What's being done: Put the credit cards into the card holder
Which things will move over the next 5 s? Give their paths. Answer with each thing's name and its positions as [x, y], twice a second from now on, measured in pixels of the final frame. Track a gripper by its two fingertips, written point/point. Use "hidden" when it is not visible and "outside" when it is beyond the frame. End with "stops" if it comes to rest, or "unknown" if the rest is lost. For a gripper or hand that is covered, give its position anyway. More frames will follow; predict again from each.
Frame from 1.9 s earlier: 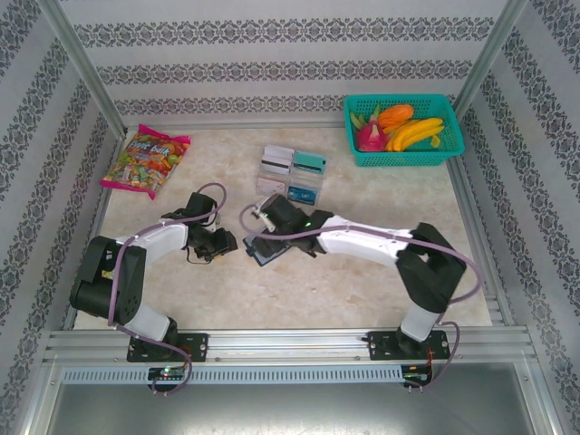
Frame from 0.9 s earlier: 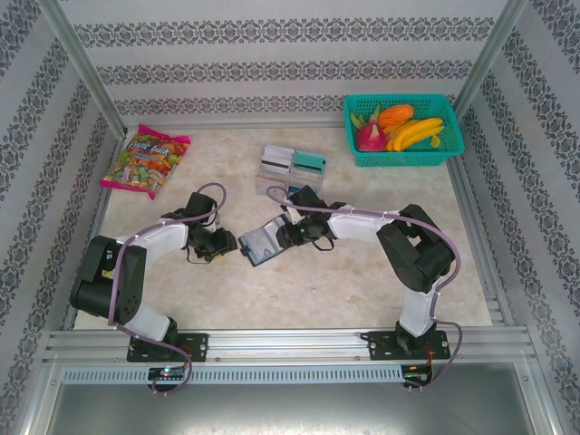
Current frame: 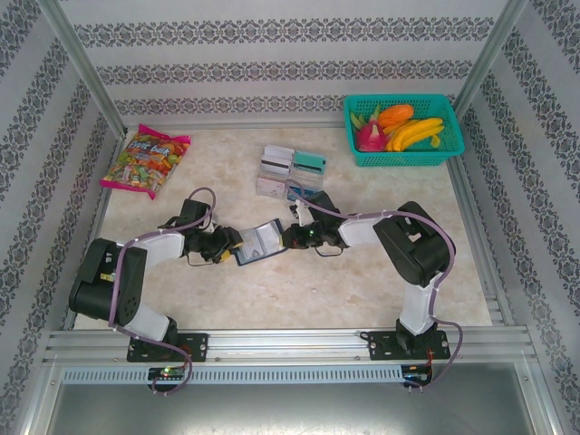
robot's left gripper: [234, 253]/[243, 244] [243, 250]/[249, 244] [247, 231]/[254, 224] [249, 232]/[251, 230] [246, 234]/[248, 233] [241, 245]/[242, 245] [233, 251]/[244, 246] [232, 228]/[243, 223] [241, 203]/[252, 198] [244, 201]/[254, 196] [246, 200]/[256, 195]
robot's right gripper: [282, 243]/[282, 243] [282, 243]/[282, 243] [281, 243]/[281, 243] [281, 243]/[281, 243] [279, 241]/[282, 242] [295, 241]/[301, 243] [309, 221]/[325, 221] [310, 210]/[338, 206] [303, 184]/[323, 171] [297, 197]/[307, 184] [298, 196]/[305, 184]

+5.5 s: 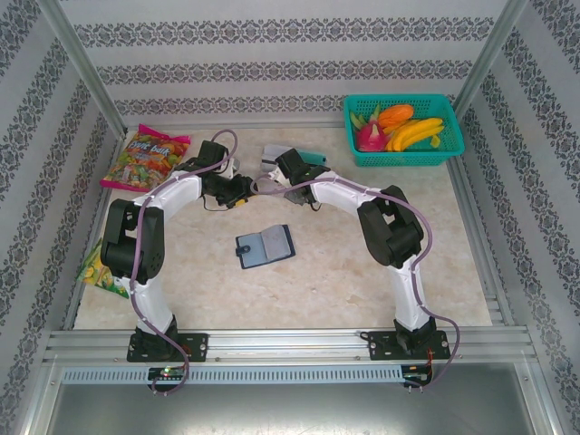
clear acrylic card stand: [291, 175] [293, 172] [294, 170] [295, 170] [295, 170] [295, 170] [296, 169] stops
robot's left gripper: [247, 200]/[257, 195] [247, 201]/[257, 195] [247, 201]/[257, 195] [247, 200]/[257, 195] [248, 200]/[258, 194] [248, 200]/[258, 194] [249, 199]/[259, 193] [249, 199]/[259, 193] [249, 198]/[259, 192] [250, 146]/[259, 140] [260, 151]/[266, 142]
robot's right gripper: [300, 191]/[306, 183] [301, 187]/[304, 182] [300, 187]/[303, 183] [301, 187]/[303, 184] [302, 188]/[305, 185] [302, 184]/[307, 179] [302, 192]/[315, 176] [303, 187]/[312, 175] [306, 187]/[316, 174] [314, 180]/[330, 174] [318, 186]/[331, 189]

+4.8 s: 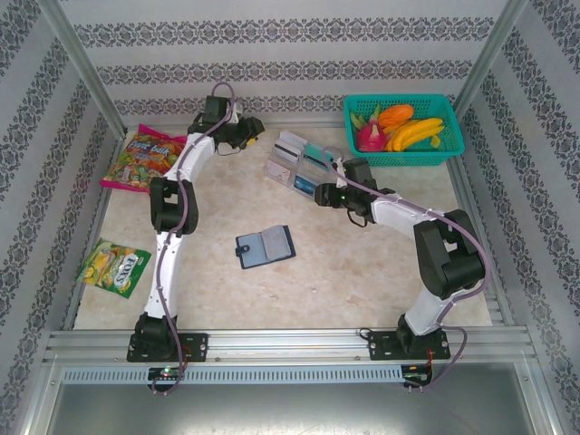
clear acrylic card stand: [299, 166] [299, 166] [309, 172] [320, 184] [315, 188] [307, 192] stops
teal credit card: [318, 157] [318, 157] [328, 164] [339, 172] [331, 172] [325, 177] [324, 178] [324, 178] [324, 178] [324, 177] hidden
robot's left gripper: [256, 138]/[263, 131] [272, 147]/[278, 138] [282, 155]/[288, 147] [287, 173]/[293, 164] [275, 188]/[282, 179] [265, 184]/[273, 176] [253, 179]/[261, 171] [248, 179]/[255, 171] [250, 186]/[258, 178] stops
robot's right gripper: [319, 193]/[334, 194] [323, 184]/[335, 190] [341, 182]/[352, 191] [344, 180]/[354, 189] [338, 177]/[347, 184] [330, 183]/[339, 190] [331, 184]/[343, 189] [309, 165]/[328, 153] [327, 180]/[341, 164] [325, 179]/[338, 164] [325, 176]/[337, 160]

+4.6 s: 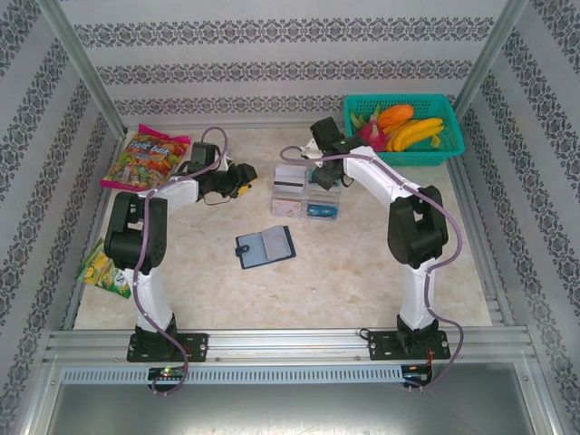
clear acrylic card stand: [306, 192] [307, 190] [308, 188] [307, 187] [304, 184] [301, 180] stops
teal credit card: [324, 177] hidden [324, 172] [322, 171] [321, 169] stops
robot's right gripper: [326, 179]/[338, 163] [324, 177]/[337, 161] [326, 175]/[338, 160] [326, 172]/[334, 161] [327, 170]/[332, 164] [328, 168]/[332, 163] [328, 165]/[332, 161] [329, 166]/[333, 162] [329, 166]/[331, 164] [325, 165]/[333, 157] [318, 159]/[326, 152]

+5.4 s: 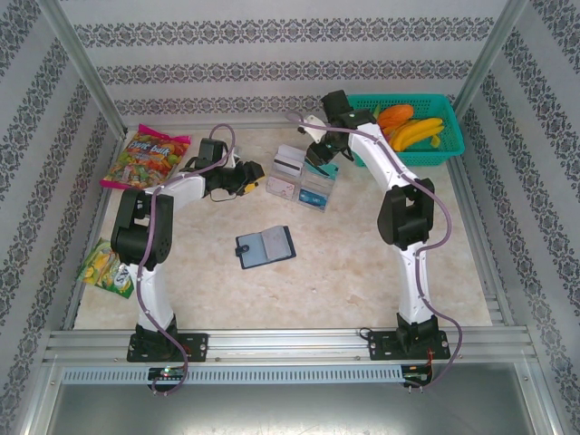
teal credit card: [321, 165] [318, 162] [316, 158] [306, 167] [300, 171] [299, 168] [299, 167] [299, 165] [298, 164] [286, 197] [276, 226]
robot's left gripper: [258, 184]/[266, 176] [258, 185]/[265, 177] [260, 185]/[268, 177] [278, 173]/[283, 168] [292, 173]/[295, 169] [299, 172]/[301, 171] [298, 171]/[299, 170] [298, 168]/[298, 168] [297, 167]/[297, 166] [269, 176]/[275, 172] [229, 230]/[239, 226]
robot's right gripper: [314, 158]/[318, 154] [314, 157]/[315, 157] [319, 147]/[319, 146] [306, 157]/[306, 157] [301, 159]/[301, 159] [302, 157]/[302, 157] [304, 156]/[304, 156] [302, 158]/[306, 161] [301, 164]/[301, 165] [302, 184]/[302, 184] [273, 231]/[273, 231]

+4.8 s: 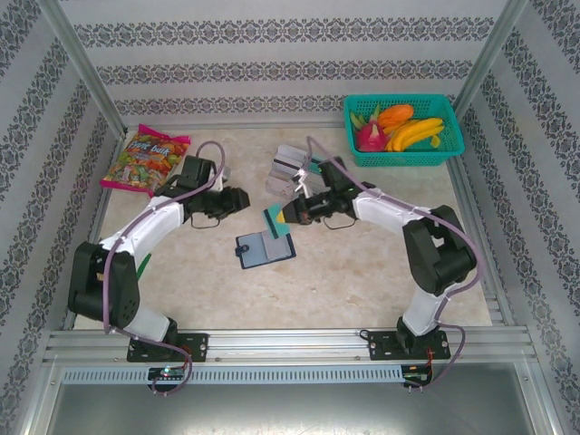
teal credit card: [276, 221] [274, 234] [273, 242] [273, 243] [270, 244] [266, 246] [263, 247] [264, 247] [264, 247] [262, 248] [258, 248]
robot's left gripper: [241, 208]/[250, 204] [222, 252]/[232, 248] [230, 254]/[238, 251] [234, 256]/[240, 252] [235, 256]/[240, 253] stops
robot's right gripper: [279, 220]/[279, 220] [273, 237]/[273, 237] [274, 241]/[274, 241] [275, 243]/[275, 243] [270, 244]/[270, 244] [263, 246]/[263, 246] [263, 247]/[269, 247] [267, 246]/[274, 245] [268, 247]/[275, 246] [264, 252]/[271, 250] [256, 253]/[264, 250]

